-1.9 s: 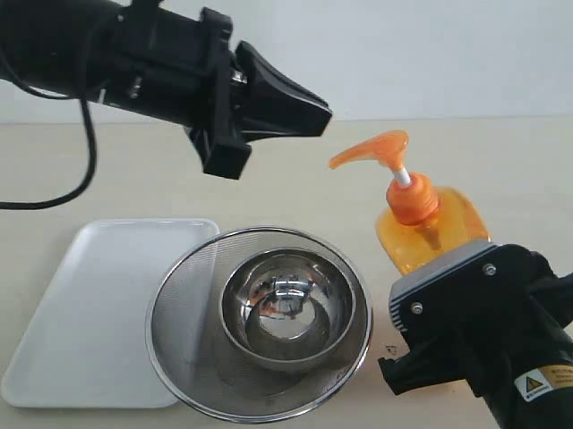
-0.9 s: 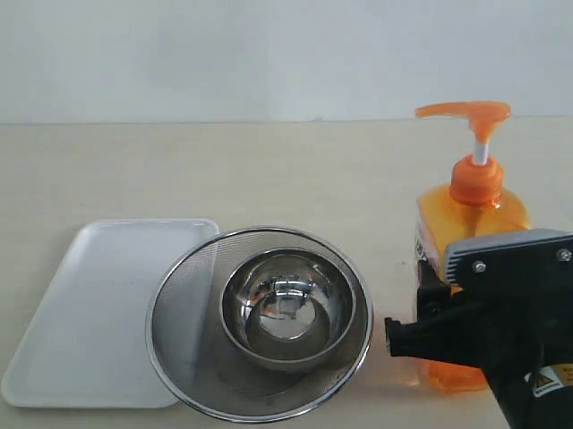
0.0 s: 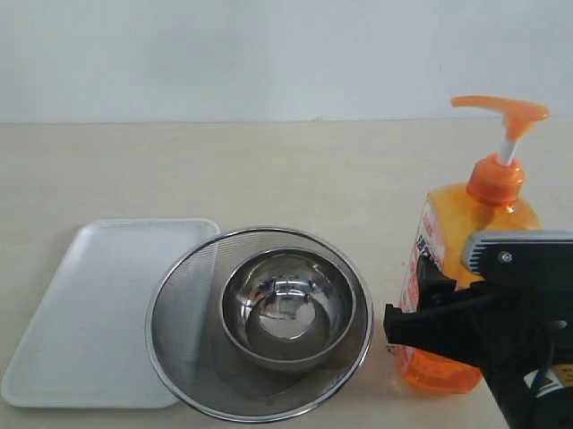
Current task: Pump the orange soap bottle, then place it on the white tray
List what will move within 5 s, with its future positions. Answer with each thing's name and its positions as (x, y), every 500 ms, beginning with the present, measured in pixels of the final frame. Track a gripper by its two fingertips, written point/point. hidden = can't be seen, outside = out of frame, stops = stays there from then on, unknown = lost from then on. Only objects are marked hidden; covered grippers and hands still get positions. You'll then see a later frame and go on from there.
orange soap pump bottle: (468, 262) (466, 262) (358, 189) (251, 115) (119, 92) (77, 155) (97, 192) (94, 218) stops
robot's right gripper: (426, 260)/(501, 261) (426, 261)/(501, 260) (406, 205)/(486, 190) (302, 7)/outside (36, 49)/(138, 26) (38, 160)/(113, 146) (69, 192)/(138, 182) (42, 193)/(148, 175) (44, 183)/(156, 160) (11, 201)/(134, 167) outside/(127, 172)

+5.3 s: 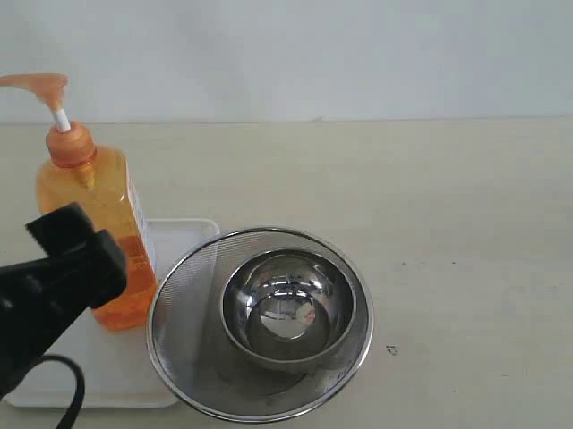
robot's right gripper: outside/(75, 213) outside/(58, 226) outside/(69, 208) (53, 36)/outside (239, 14)/outside (456, 65)/(564, 61) outside outside outside outside outside

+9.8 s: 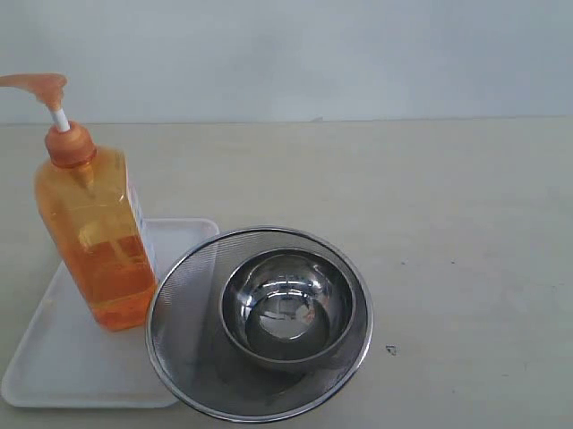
orange soap pump bottle: (94, 218) (94, 218) (94, 218) (94, 218) (105, 216) (110, 214) stops
robot's left gripper: outside outside outside (42, 183)/(47, 183) (74, 169)/(78, 170) (80, 159)/(83, 160) outside outside outside outside outside

